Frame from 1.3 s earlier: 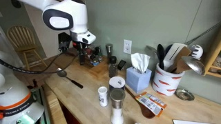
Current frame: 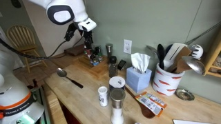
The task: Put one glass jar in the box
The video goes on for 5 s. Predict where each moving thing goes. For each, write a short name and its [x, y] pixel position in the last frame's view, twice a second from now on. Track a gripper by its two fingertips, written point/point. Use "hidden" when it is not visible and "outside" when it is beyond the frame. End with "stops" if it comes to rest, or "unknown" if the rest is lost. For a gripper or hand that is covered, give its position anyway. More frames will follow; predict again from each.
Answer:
glass spice jar with black lid: [113, 67] [113, 67] [113, 67] [113, 67] [113, 67] [113, 66] [112, 65] [112, 64] [107, 61] [103, 59] [101, 58]
gripper: [92, 52]/[92, 44] [101, 53]/[104, 46] [103, 57]/[106, 51] [106, 58]/[110, 53] [110, 61]/[113, 55] [111, 65]/[114, 60] [112, 66]/[114, 62] [111, 61]/[113, 58] [107, 56]/[107, 53] [102, 54]/[100, 52] [100, 52]/[97, 51]

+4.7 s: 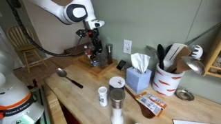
glass spice jar with black lid: [101, 58] [100, 57] [101, 56] [104, 56] [106, 57] [106, 58] stops
gripper: [101, 53]/[98, 51] [100, 51]/[97, 50] [102, 51]/[98, 50] [105, 50]/[101, 49] [108, 53]/[103, 52] [108, 55]/[103, 54] [107, 56]/[103, 55] [107, 56]/[103, 54] [108, 56]/[103, 54] [109, 55]/[101, 52] [103, 57]/[97, 53]

